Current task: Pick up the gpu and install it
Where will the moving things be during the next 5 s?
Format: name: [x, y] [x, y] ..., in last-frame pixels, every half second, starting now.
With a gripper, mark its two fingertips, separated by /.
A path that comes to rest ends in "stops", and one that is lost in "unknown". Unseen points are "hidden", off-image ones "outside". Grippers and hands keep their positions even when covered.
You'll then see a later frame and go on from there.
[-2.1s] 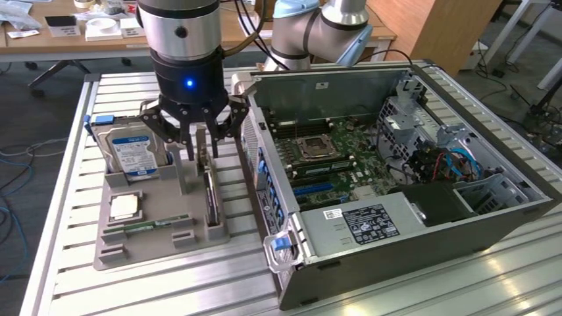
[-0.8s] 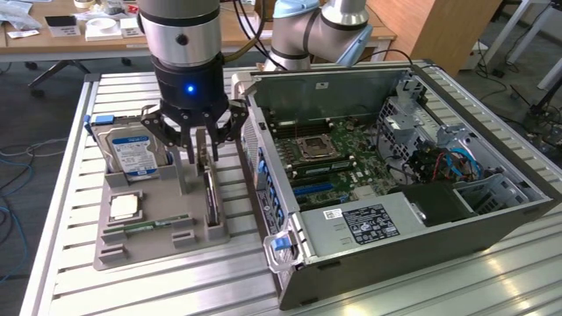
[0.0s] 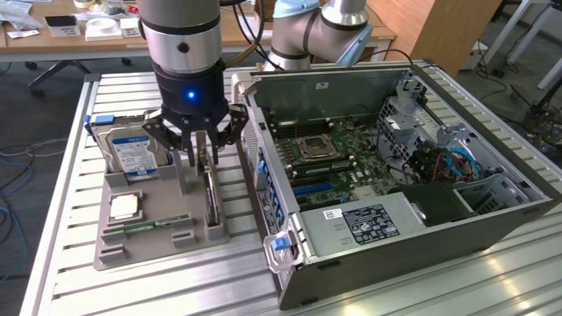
black two-finger gripper: [192, 166]/[216, 163] [192, 167]/[216, 163] [192, 167]/[216, 164] [192, 167]/[216, 164] [193, 168]/[216, 166] [193, 170]/[216, 167] [193, 171]/[217, 169] [193, 172]/[217, 170] [194, 174]/[217, 171] stops

